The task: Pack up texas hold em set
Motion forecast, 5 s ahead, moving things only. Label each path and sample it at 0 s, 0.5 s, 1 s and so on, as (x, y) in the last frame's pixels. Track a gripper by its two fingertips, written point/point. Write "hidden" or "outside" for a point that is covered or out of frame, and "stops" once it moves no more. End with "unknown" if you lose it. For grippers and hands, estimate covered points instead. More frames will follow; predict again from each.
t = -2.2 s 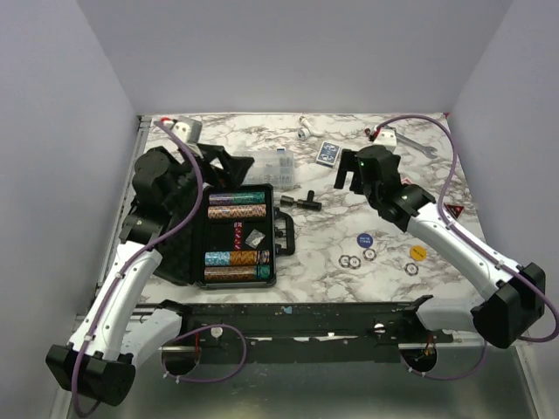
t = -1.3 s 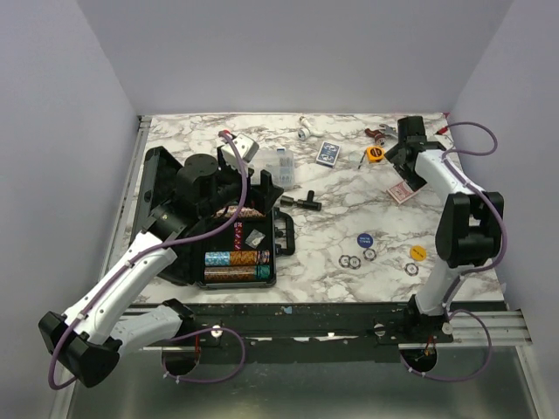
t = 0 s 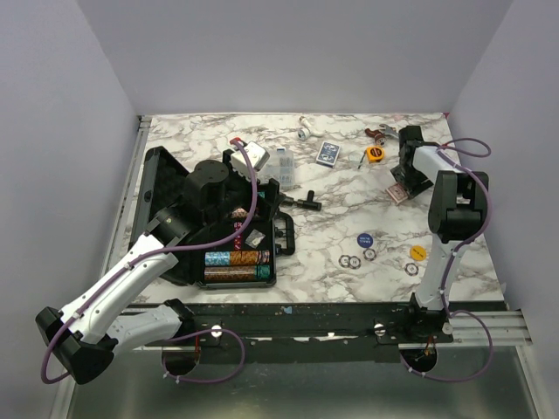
red card deck: (399, 192) (348, 193) (272, 217) (252, 226) (253, 233) hidden hidden (252, 237) hidden (254, 235) (254, 234)
robot's left gripper: (256, 174)/(284, 194) (242, 168)/(274, 185) (162, 172)/(201, 169) (156, 171)/(194, 166) (158, 171)/(196, 165) (161, 170)/(199, 165) (163, 170)/(201, 165) (165, 170)/(203, 165) (168, 170)/(207, 166) stops
robot's right gripper: (400, 183)/(410, 198) (346, 173)/(361, 186) (271, 198)/(292, 204) (247, 211)/(268, 215) (250, 219)/(270, 223) (244, 220)/(267, 224) (243, 223)/(267, 223) (224, 228)/(239, 223) (229, 237)/(243, 231) (229, 213)/(247, 207) (238, 221)/(255, 217)

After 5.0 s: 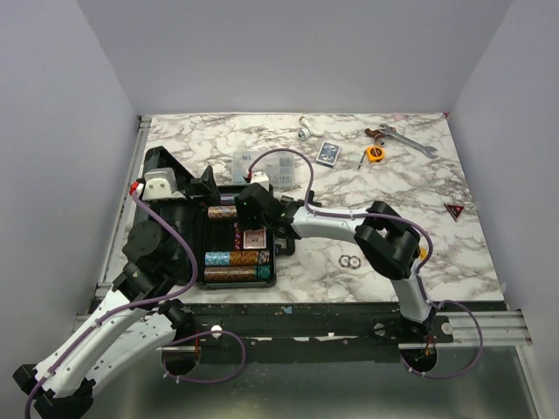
blue card deck: (328, 154) (328, 154) (328, 154) (328, 154) (328, 154) (330, 154) (332, 155) (287, 186) (239, 224) (223, 232) (220, 236)
robot's left gripper: (172, 169)/(210, 166) (172, 168)/(211, 165) (180, 167)/(218, 166) (192, 166)/(230, 167) (195, 167)/(232, 169) (196, 157)/(234, 159) (186, 165)/(225, 168) (170, 165)/(210, 166) stops
robot's right gripper: (239, 221)/(255, 217) (234, 216)/(255, 210) (302, 151)/(330, 156) (322, 139)/(345, 149) (320, 150)/(342, 157) (322, 152)/(339, 157) (323, 148)/(341, 154) (243, 200)/(262, 204) (216, 225)/(236, 227) (209, 224)/(229, 226) (203, 226)/(229, 228)

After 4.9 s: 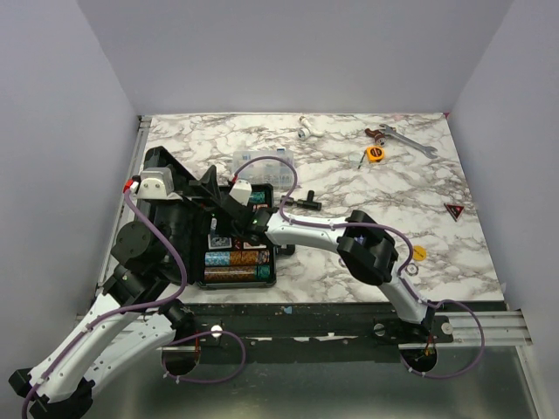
robot's left gripper: (174, 164)/(214, 165) (175, 164)/(215, 165) (176, 164)/(215, 165) (177, 164)/(217, 165) (181, 163)/(220, 165) (183, 163)/(222, 165) (186, 164)/(225, 166) (197, 165)/(235, 170) (205, 166)/(242, 171) (212, 167)/(249, 175) (214, 168)/(251, 177)
robot's right gripper: (203, 226)/(230, 228) (202, 222)/(222, 218) (200, 218)/(216, 214) (209, 224)/(226, 220) (207, 231)/(224, 226) (211, 232)/(227, 227) (278, 206)/(301, 208) (341, 205)/(368, 218) (373, 194)/(395, 211) (383, 181)/(405, 199) (347, 156)/(367, 170)

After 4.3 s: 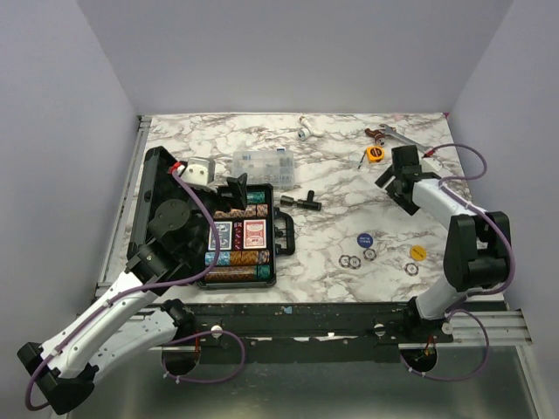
clear dealer button: (355, 160) (355, 160) (355, 160) (355, 160) (354, 159) (336, 170) (273, 220) (261, 231) (255, 238) stops
robot's left gripper: (208, 166)/(245, 173) (213, 168)/(250, 176) (216, 168)/(252, 177) (217, 169)/(253, 177) (216, 168)/(252, 177) (214, 168)/(251, 177) (177, 169)/(215, 169) (178, 169)/(217, 168) (179, 170)/(217, 169) (180, 170)/(218, 169) (183, 170)/(222, 170)
robot's right gripper: (385, 187)/(406, 206) (361, 167)/(382, 183) (347, 152)/(366, 166) (349, 152)/(367, 163) (352, 153)/(366, 159) (341, 152)/(356, 156) (258, 214)/(272, 207) (244, 225)/(259, 217) (247, 226)/(262, 218) (246, 223)/(271, 213) (332, 203)/(361, 210)

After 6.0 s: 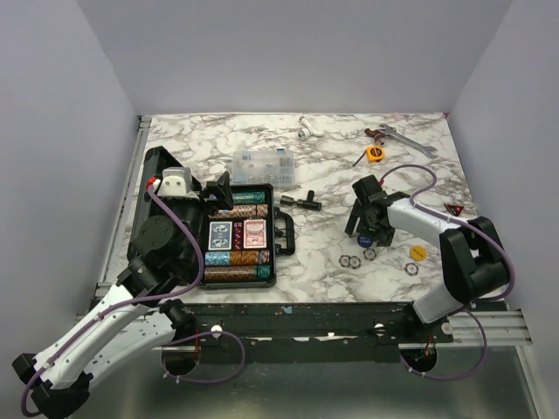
blue small blind button: (365, 239) (364, 239) (362, 236) (314, 231) (266, 236) (255, 242) stops
robot's right gripper: (352, 235)/(377, 244) (355, 236)/(372, 242) (357, 236)/(370, 241) (340, 219)/(353, 223) (251, 238)/(263, 236) (250, 242)/(262, 240) (243, 236)/(266, 231) (341, 193)/(366, 204) (420, 232)/(432, 256) (414, 241)/(426, 265) (409, 241)/(421, 262)

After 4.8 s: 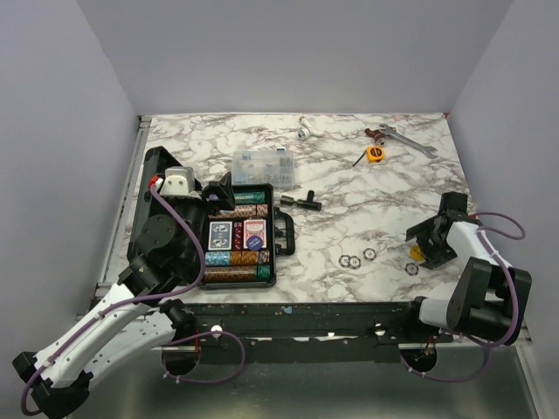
yellow big blind button: (418, 252) (418, 252) (418, 250) (418, 249) (418, 249) (399, 216) (284, 211) (256, 231) (256, 239) stops
robot's right gripper: (408, 241)/(420, 263) (411, 241)/(422, 259) (412, 242)/(422, 258) (412, 246)/(422, 260) (412, 246)/(421, 257) (397, 213)/(406, 224) (276, 205)/(287, 208) (248, 231)/(260, 232) (250, 241)/(262, 241) (247, 241)/(263, 240) (279, 217)/(303, 217)

